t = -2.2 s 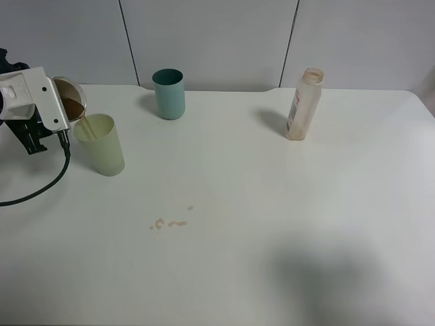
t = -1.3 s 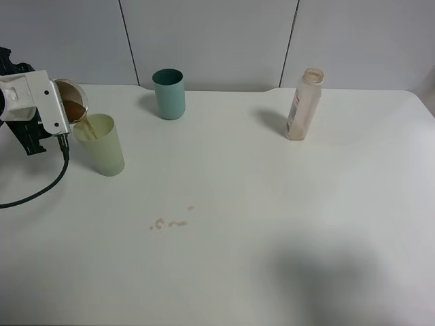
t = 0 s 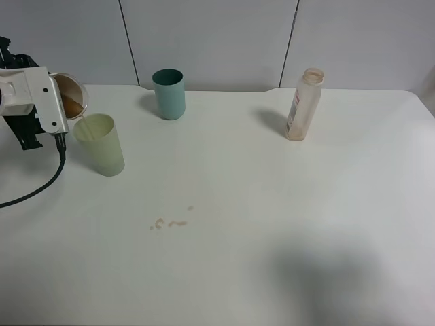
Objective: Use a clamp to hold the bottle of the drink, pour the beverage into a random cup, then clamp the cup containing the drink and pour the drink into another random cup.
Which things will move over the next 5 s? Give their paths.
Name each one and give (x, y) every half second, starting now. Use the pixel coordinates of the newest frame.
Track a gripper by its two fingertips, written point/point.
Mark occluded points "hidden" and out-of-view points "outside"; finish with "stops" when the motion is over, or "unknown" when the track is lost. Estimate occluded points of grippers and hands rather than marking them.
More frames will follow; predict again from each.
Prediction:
blue and white paper cup: (50, 101) (52, 103) (51, 96) (51, 94) (51, 93) (51, 91) (49, 87) (50, 85) (52, 84) (53, 84) (52, 77)
black two-finger gripper: (52, 122)/(43, 78) (52, 124)/(48, 80) (51, 117)/(48, 73) (50, 114)/(49, 70) (49, 114)/(51, 70) (48, 111)/(54, 67) (46, 108)/(54, 63) (46, 106)/(56, 60) (48, 105)/(58, 60) (49, 105)/(57, 60) (52, 99)/(47, 54)

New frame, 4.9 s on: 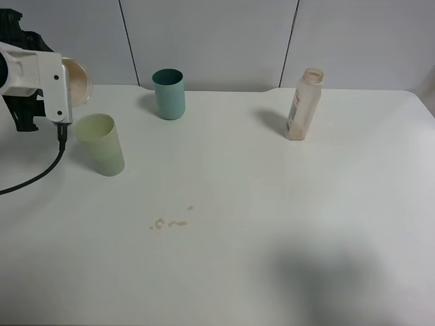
blue and white paper cup: (55, 81) (34, 57) (12, 50) (23, 65) (28, 83) (22, 97) (32, 117) (37, 125) stops
black two-finger gripper: (54, 103)/(52, 56) (44, 79)/(18, 43) (33, 65)/(0, 43) (49, 75)/(3, 59) (55, 91)/(8, 81) (48, 101)/(2, 95) (58, 121)/(11, 115) (63, 130)/(18, 123) stops

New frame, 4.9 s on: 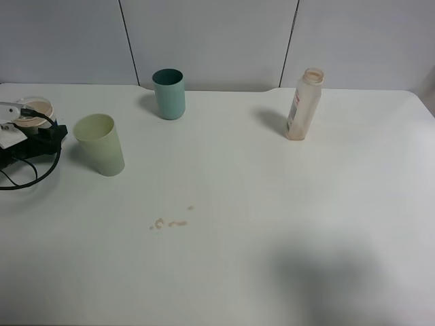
black two-finger gripper: (66, 129)/(20, 123) (66, 129)/(19, 122) (65, 129)/(10, 121) (62, 121)/(2, 114) (55, 105)/(0, 99) (35, 70)/(0, 66) (9, 34)/(0, 31) outside outside outside outside

